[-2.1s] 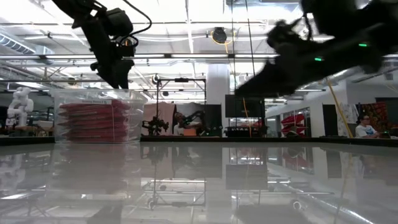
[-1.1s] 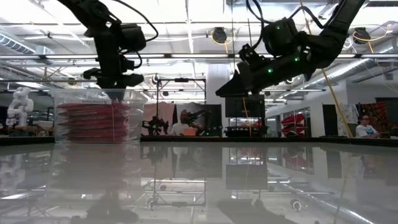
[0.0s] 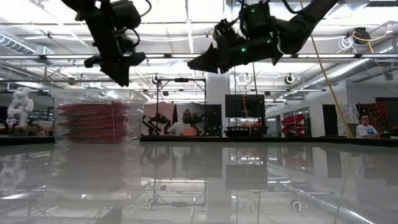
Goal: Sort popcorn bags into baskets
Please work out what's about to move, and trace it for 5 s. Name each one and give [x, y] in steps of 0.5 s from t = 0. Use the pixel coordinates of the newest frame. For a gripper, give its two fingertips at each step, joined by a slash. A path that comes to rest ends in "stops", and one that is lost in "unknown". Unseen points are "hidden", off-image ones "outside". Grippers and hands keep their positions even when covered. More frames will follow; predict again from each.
red popcorn bag: [93, 106] [93, 106] [92, 107] [90, 107] [97, 99] [123, 74] [149, 55] [168, 56] [180, 58] [186, 62] [185, 39]
robot's left gripper: [124, 86]/[128, 86] [115, 101]/[128, 103] [106, 102]/[116, 105] [104, 104]/[108, 106] [110, 93]/[110, 93] [135, 65]/[135, 65] [157, 27]/[157, 27] [173, 33]/[173, 33] [181, 32]/[182, 32] [150, 33]/[158, 34] [156, 41]/[164, 37]
robot's right gripper: [188, 63]/[190, 66] [195, 82]/[197, 84] [196, 83]/[198, 84] [196, 83]/[198, 84] [196, 82]/[198, 84] [193, 74]/[195, 75] [186, 54]/[189, 57] [183, 51]/[185, 53] [183, 49]/[182, 51] [189, 59]/[189, 60] [192, 30]/[192, 31]

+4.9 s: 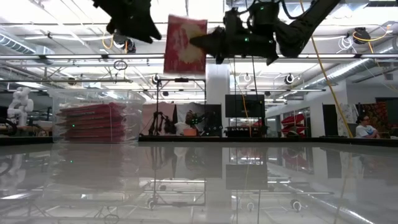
red popcorn bag: [186, 45] [183, 12] [185, 5] [181, 30] [174, 81] [175, 76] [176, 48] [183, 47] [186, 20] [178, 3] [162, 16]
robot's left gripper: [152, 43]/[160, 41] [168, 28]/[175, 15] [180, 6]/[181, 4] [164, 34]/[164, 33] [153, 73]/[154, 73] [152, 63]/[152, 62] [152, 41]/[152, 40] [140, 44]/[145, 36] [146, 46]/[152, 36] [151, 18]/[151, 6] [148, 16]/[148, 15]
robot's right gripper: [190, 41]/[190, 41] outside outside [204, 45]/[204, 50] [215, 60]/[215, 66] [205, 72]/[203, 77] [197, 40]/[196, 42] [198, 38]/[198, 38] [204, 11]/[204, 11] outside [183, 12]/[183, 12]

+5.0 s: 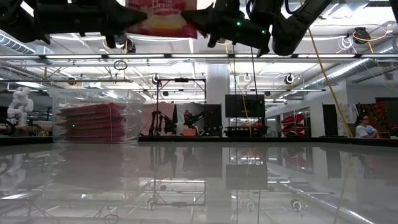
red popcorn bag: [162, 16] [134, 37] [115, 64] [114, 85] [106, 92] [99, 99] [96, 102] [93, 104] stops
robot's left gripper: [148, 16]/[148, 15] [124, 35]/[125, 34] [103, 56]/[104, 56] [104, 80]/[106, 78] [91, 88]/[95, 86] [68, 82]/[79, 82] [90, 75]/[99, 74] [103, 104]/[110, 105] [98, 93]/[102, 93] [130, 52]/[132, 51] [143, 39]/[143, 39]
robot's right gripper: [183, 12]/[183, 12] [190, 51]/[192, 55] [209, 65]/[210, 69] [218, 64]/[218, 68] [218, 63]/[218, 67] [218, 63]/[218, 67] [218, 60]/[218, 65] [217, 58]/[217, 63] [217, 58]/[217, 63] [219, 66]/[218, 69] [228, 56]/[228, 56]

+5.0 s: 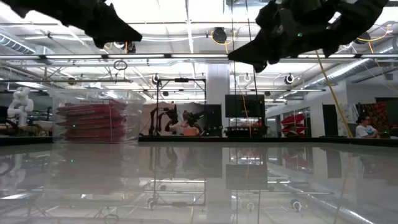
robot's left gripper: [143, 39]/[143, 39] [135, 63]/[135, 63] [137, 65]/[137, 65] [132, 73]/[132, 73] [119, 74]/[119, 74] [115, 63]/[115, 63] [114, 65]/[114, 65] [114, 66]/[114, 66] [113, 63]/[113, 63] [99, 51]/[98, 51] [94, 50]/[94, 50]
robot's right gripper: [228, 56]/[228, 56] [261, 77]/[261, 77] [277, 76]/[277, 76] [287, 78]/[287, 78] [297, 65]/[297, 65] [304, 56]/[304, 56] [308, 55]/[308, 55] [313, 50]/[313, 50] [316, 52]/[316, 52] [315, 43]/[315, 43] [315, 43]/[315, 43]

